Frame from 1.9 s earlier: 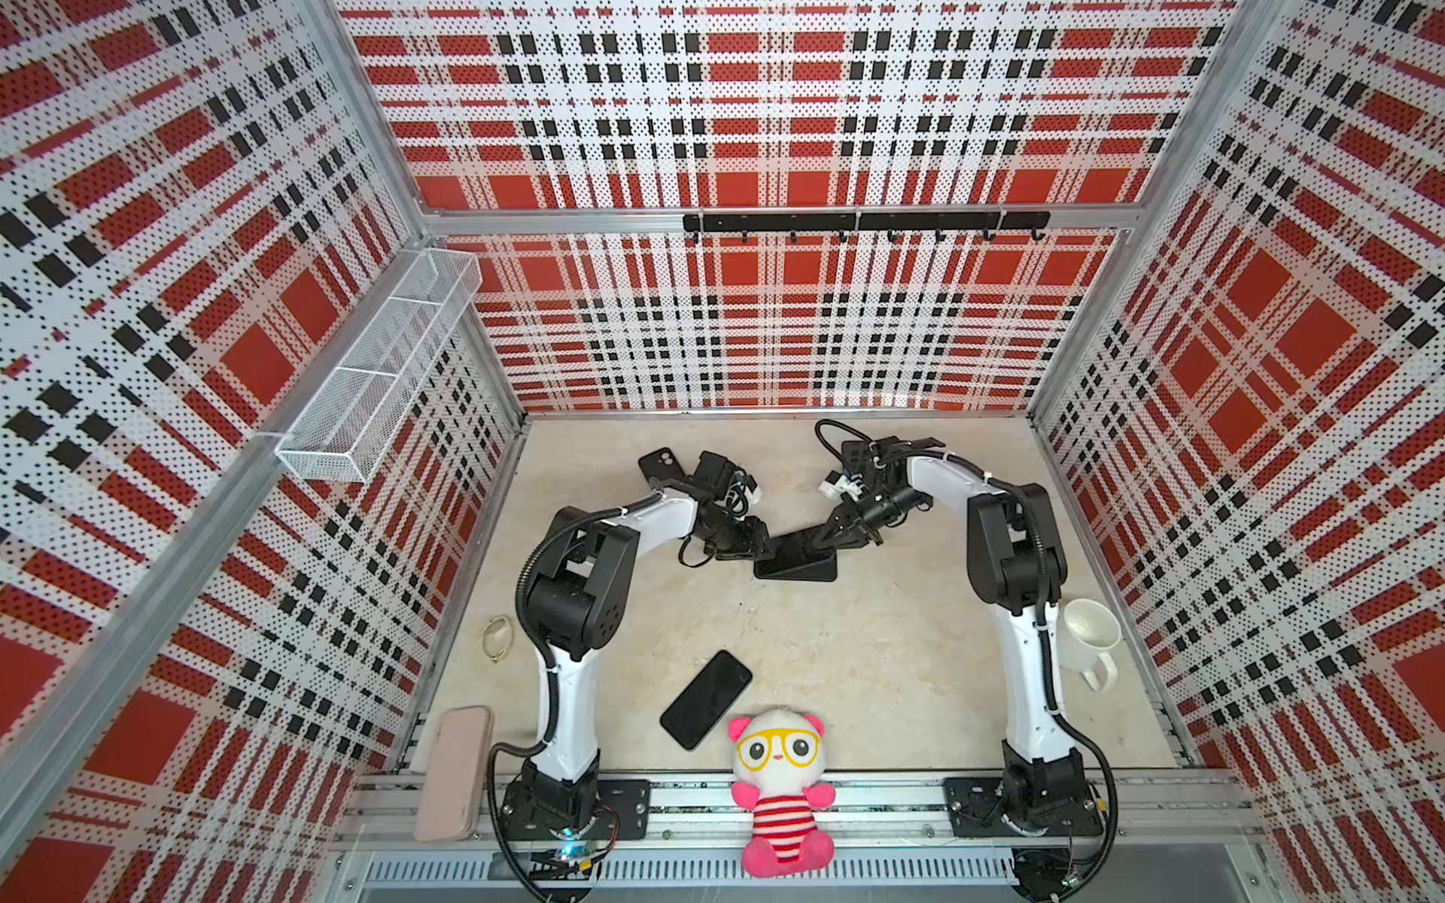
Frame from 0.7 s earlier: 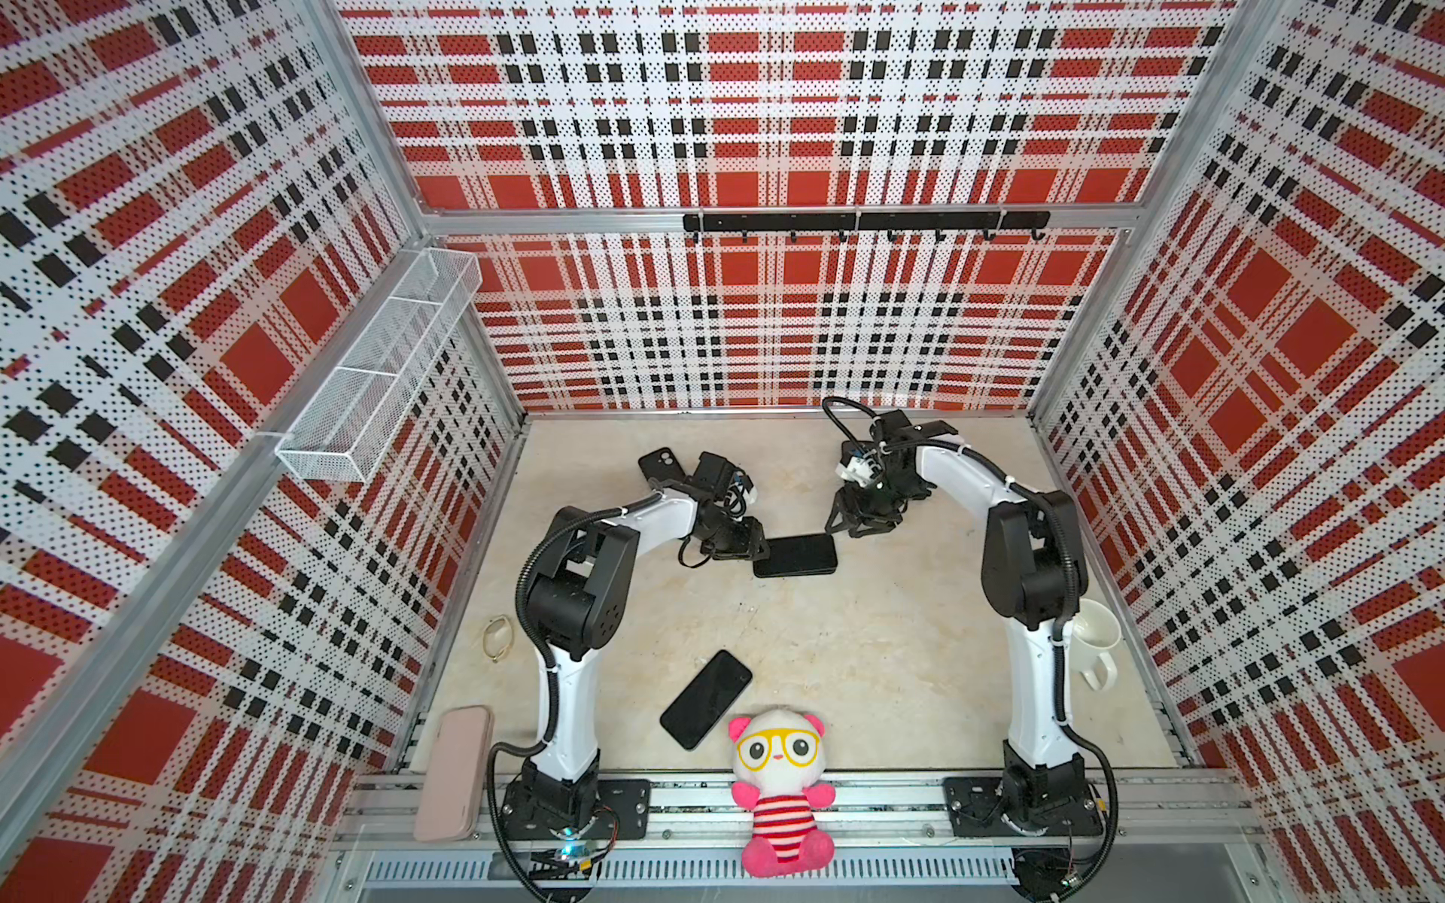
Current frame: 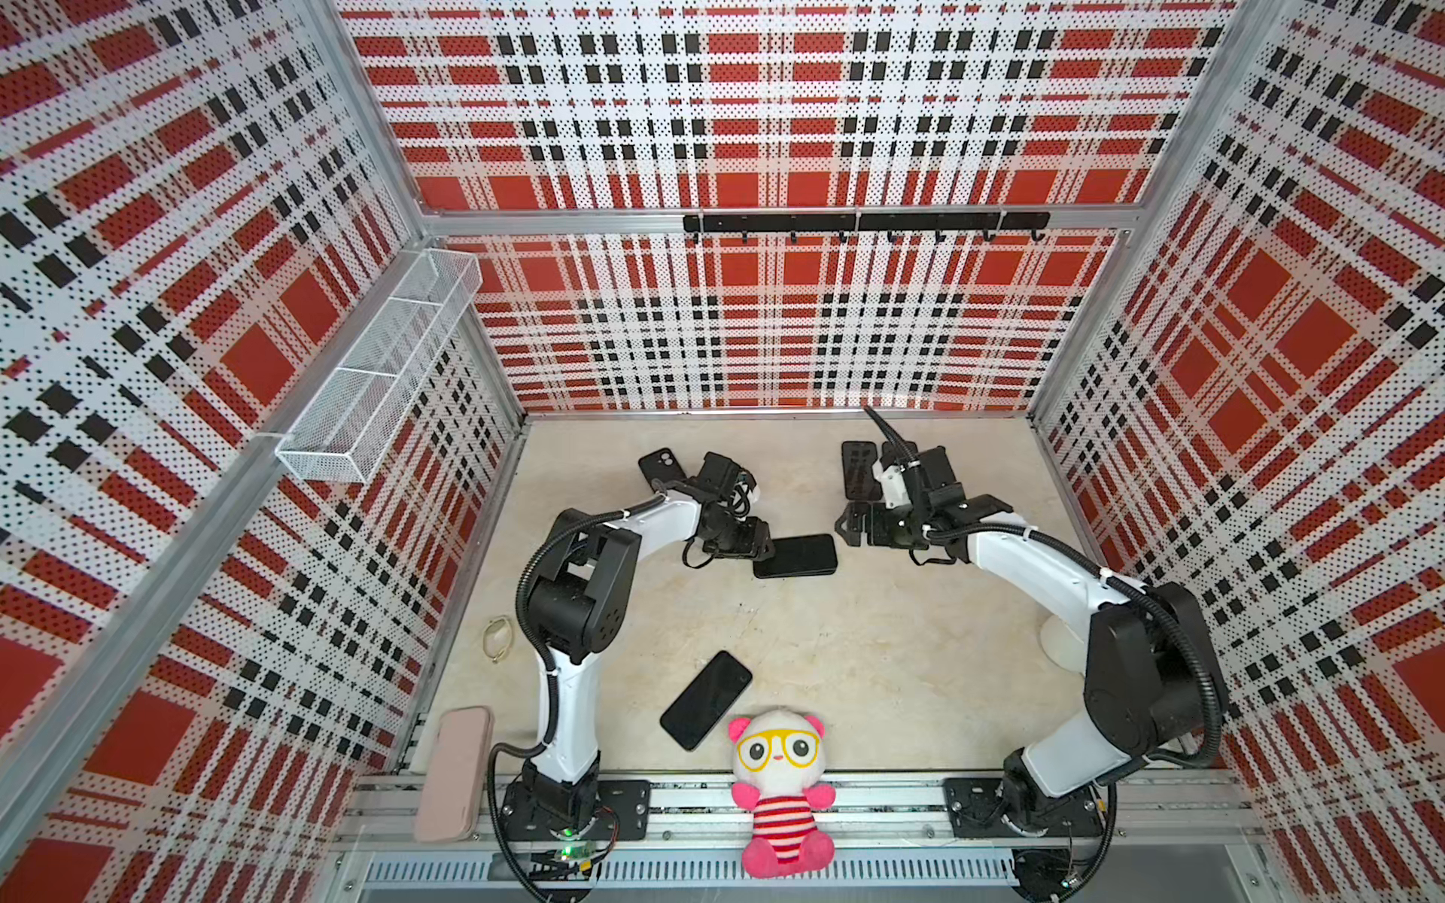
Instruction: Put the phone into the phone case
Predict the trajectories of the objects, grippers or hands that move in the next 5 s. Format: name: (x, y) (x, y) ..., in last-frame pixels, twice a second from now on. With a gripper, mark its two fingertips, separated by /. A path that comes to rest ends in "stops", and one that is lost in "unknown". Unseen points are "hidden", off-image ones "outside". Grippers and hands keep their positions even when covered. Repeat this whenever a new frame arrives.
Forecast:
robot's right gripper: (839, 525)/(886, 529) (840, 552)/(862, 552) (836, 562)/(850, 563) (832, 557)/(837, 558) (828, 560)/(832, 561) (828, 566)/(831, 566) (828, 569)/(830, 569) (827, 570)/(829, 570) (826, 568)/(832, 568) (841, 573)/(849, 573) (842, 577)/(847, 578)

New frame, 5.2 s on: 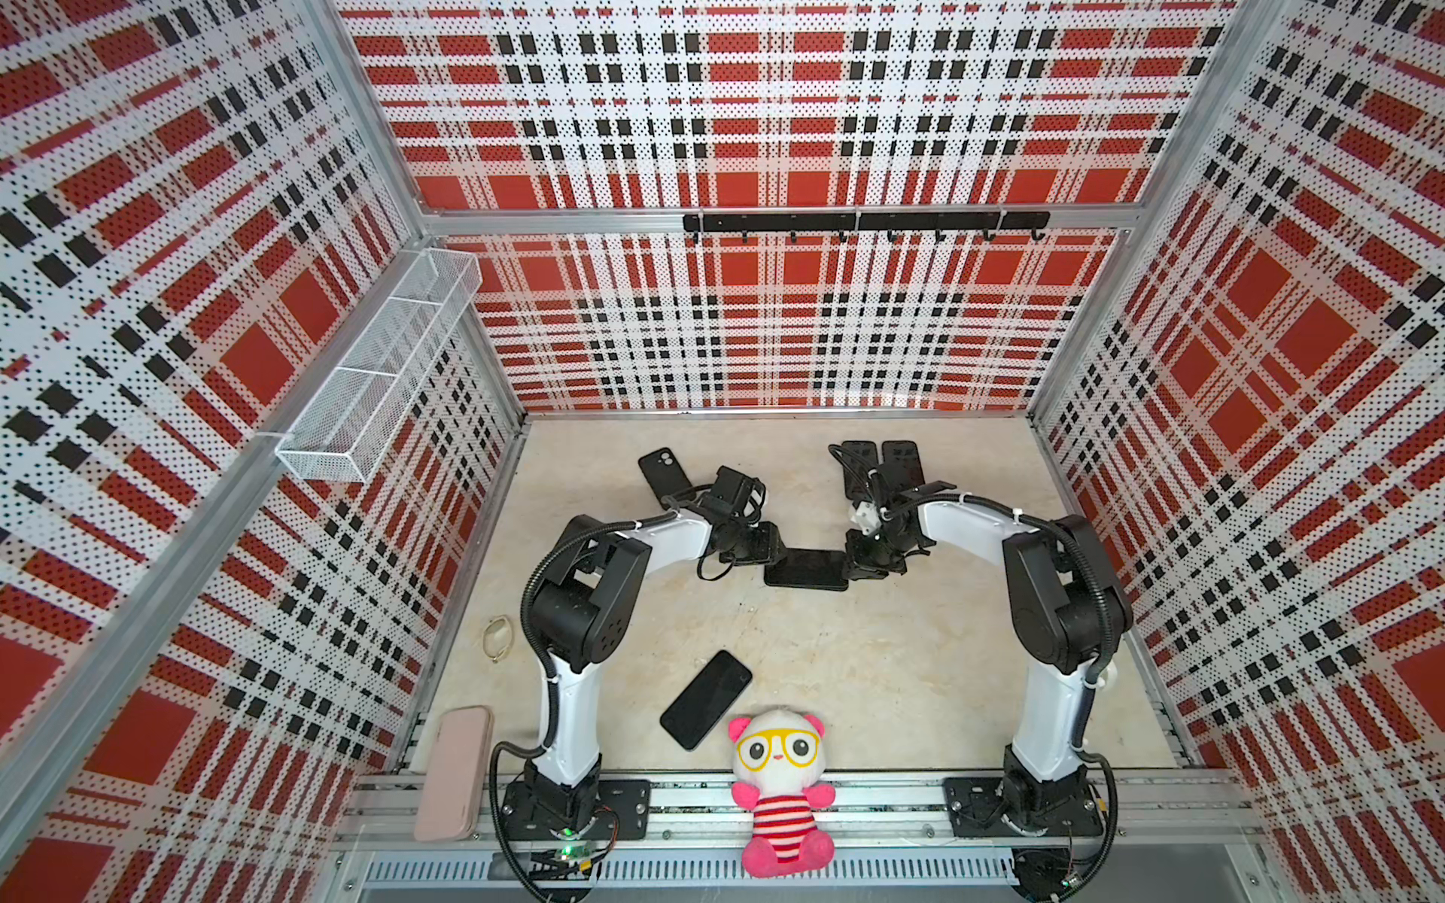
robot's right gripper: (843, 584)/(847, 584) (842, 589)/(845, 589) (842, 578)/(850, 579) (850, 566)/(862, 568) (845, 577)/(853, 578) (846, 580)/(850, 581) (844, 589)/(847, 590) (844, 591)/(848, 592) (853, 550)/(862, 550) (849, 561)/(854, 561) (848, 567)/(851, 567)

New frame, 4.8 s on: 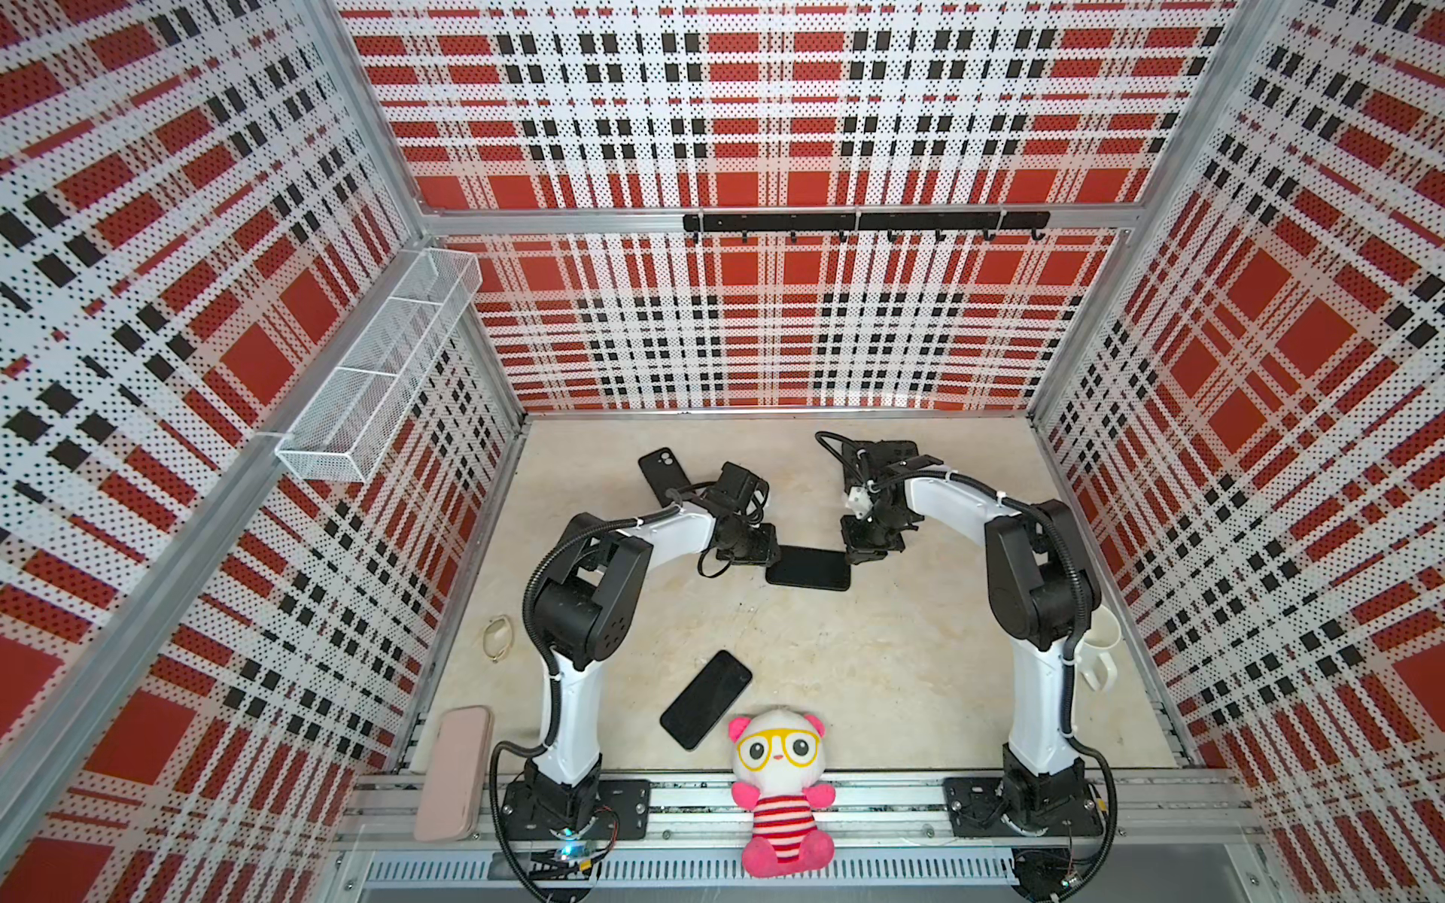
black smartphone: (808, 567) (808, 567) (808, 567) (808, 567) (808, 567) (808, 567) (808, 564) (806, 542) (807, 512) (810, 496) (814, 479)
black phone case: (808, 569) (808, 569) (808, 569) (808, 569) (808, 569) (808, 569) (808, 566) (806, 544) (807, 515) (810, 498) (814, 481)
robot's left gripper: (764, 556)/(780, 557) (768, 556)/(783, 557) (768, 556)/(782, 557) (766, 555)/(784, 556) (704, 513)/(742, 512) (683, 507)/(726, 505) (680, 506)/(722, 504) (678, 504)/(721, 502) (677, 500)/(720, 497) stops
robot's right gripper: (848, 563)/(851, 563) (847, 572)/(850, 572) (842, 564)/(861, 561) (841, 563)/(857, 559) (833, 565)/(861, 526) (828, 590)/(835, 545) (827, 589)/(833, 554) (817, 570)/(836, 540) (808, 526)/(842, 510) (806, 481)/(842, 481) (808, 484)/(844, 487)

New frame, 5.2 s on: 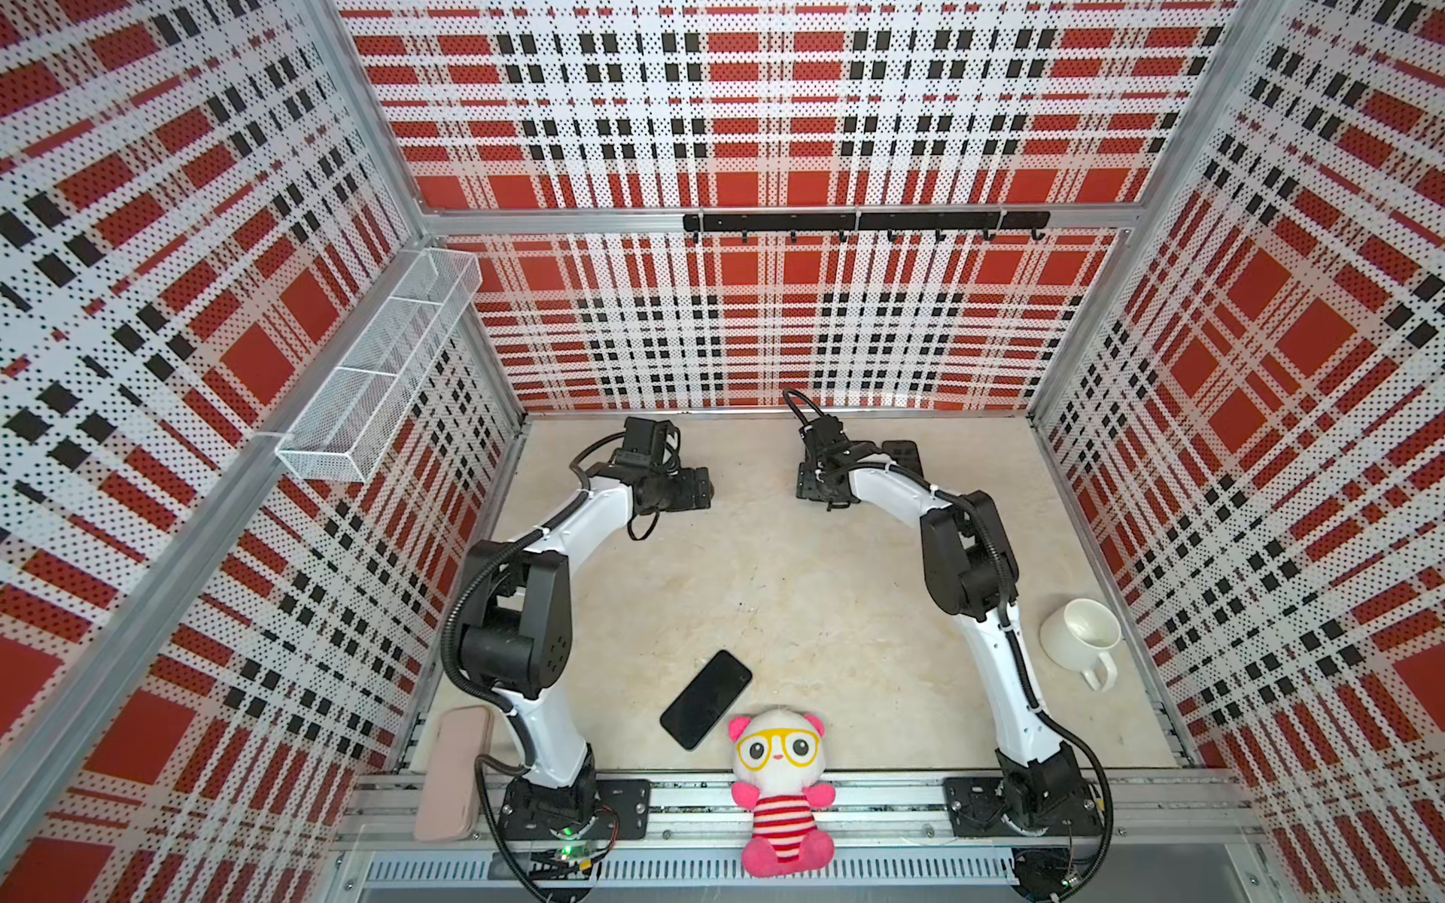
black phone case: hidden hidden hidden hidden hidden (666, 476) (666, 476) (668, 477) (675, 480) (746, 512) (789, 573)
robot's left gripper: (670, 496)/(712, 491) (671, 496)/(713, 491) (671, 496)/(713, 491) (671, 496)/(710, 492) (657, 482)/(692, 488) (667, 468)/(698, 481) (669, 484)/(695, 496) (677, 498)/(691, 504) (692, 504)/(693, 504) (774, 519)/(775, 519) (830, 579)/(831, 579)
robot's right gripper: (811, 484)/(846, 487) (819, 483)/(854, 488) (820, 484)/(863, 490) (823, 467)/(872, 468) (840, 529)/(889, 519) (847, 564)/(894, 552) (852, 566)/(900, 555) (854, 573)/(902, 562) (860, 570)/(909, 561) (891, 560)/(941, 561) (889, 560)/(937, 561)

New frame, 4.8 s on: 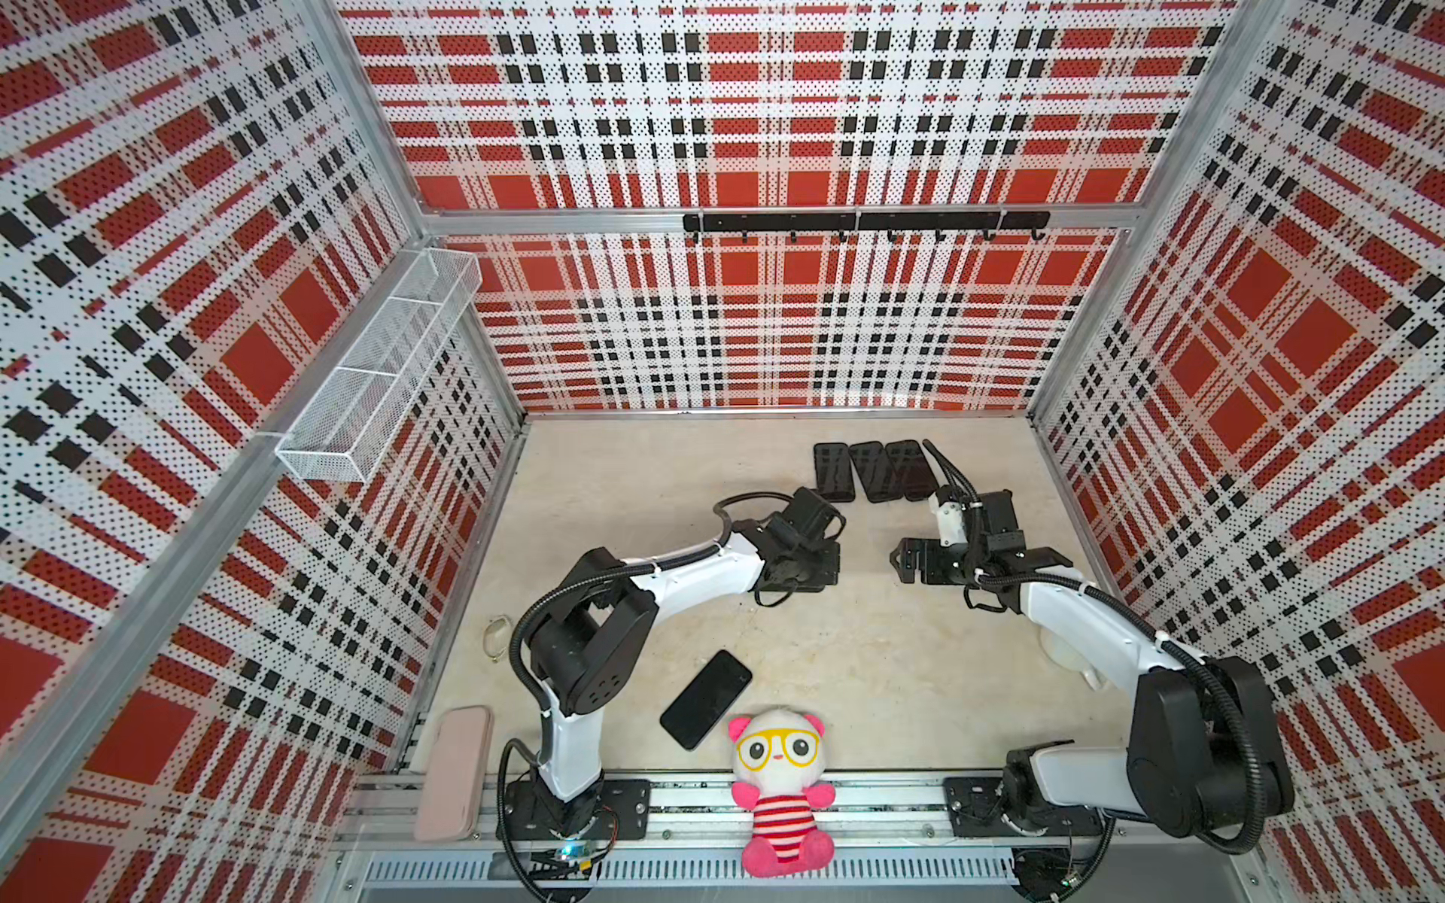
black smartphone: (704, 700) (704, 700) (704, 700) (704, 700) (704, 700) (704, 700) (701, 695) (686, 634) (688, 634) (689, 636) (687, 612)
robot's left gripper: (825, 566)/(827, 566) (823, 583)/(828, 582) (789, 577)/(832, 581) (696, 616)/(750, 633) (686, 669)/(736, 697) (689, 677)/(737, 707) (690, 675)/(726, 698) (669, 620)/(712, 627) (670, 620)/(718, 631) (672, 626)/(711, 637) (671, 595)/(711, 599)
robot's right gripper: (894, 558)/(943, 560) (888, 563)/(935, 565) (887, 563)/(934, 565) (883, 555)/(930, 557) (879, 546)/(924, 549) (878, 546)/(924, 549) (877, 544)/(923, 547) (876, 543)/(920, 546) (875, 544)/(920, 547) (874, 541)/(918, 544) (843, 549)/(884, 546)

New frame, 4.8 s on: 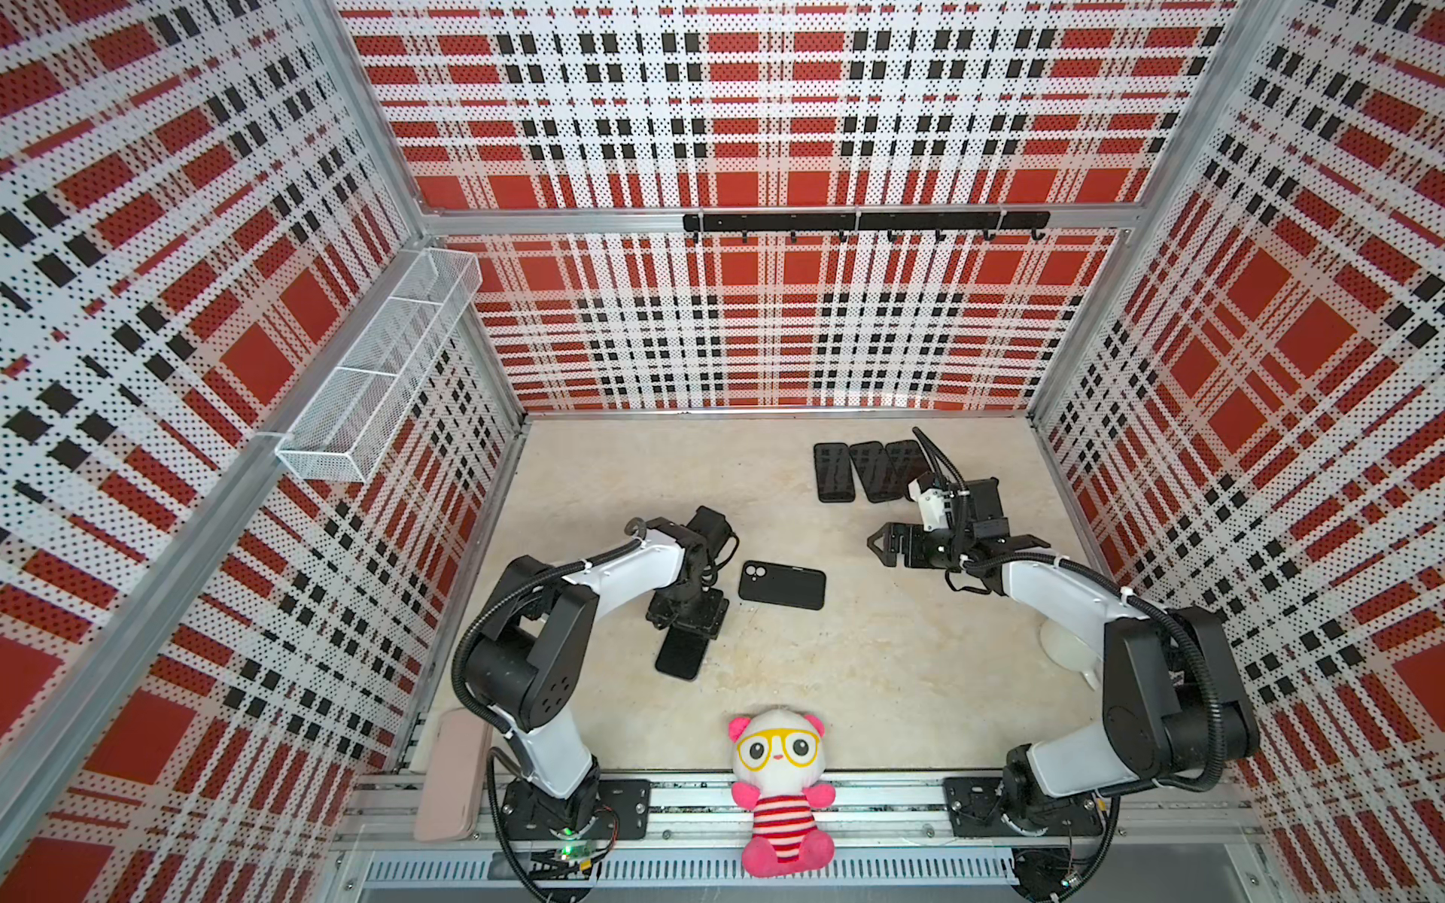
black smartphone: (689, 637) (685, 574) (690, 555) (699, 557) (708, 560) (739, 538) (774, 512) (833, 509) (861, 546) (842, 565) (827, 564)
robot's left gripper: (672, 624)/(712, 634) (660, 556)/(697, 543) (674, 569)/(684, 536) (688, 568)/(687, 531) (690, 569)/(689, 533) (688, 569)/(690, 523) (666, 498)/(696, 464) (673, 473)/(716, 462) (709, 529)/(740, 528) (723, 549)/(752, 548) (728, 560)/(754, 560)
robot's right gripper: (870, 543)/(912, 545) (776, 570)/(809, 551) (732, 570)/(750, 556) (710, 568)/(721, 559) (712, 562)/(714, 560) (710, 561)/(713, 559) (766, 521)/(769, 519) (848, 510)/(851, 510) (883, 550)/(886, 552) (851, 562)/(854, 564) (838, 558)/(840, 560)

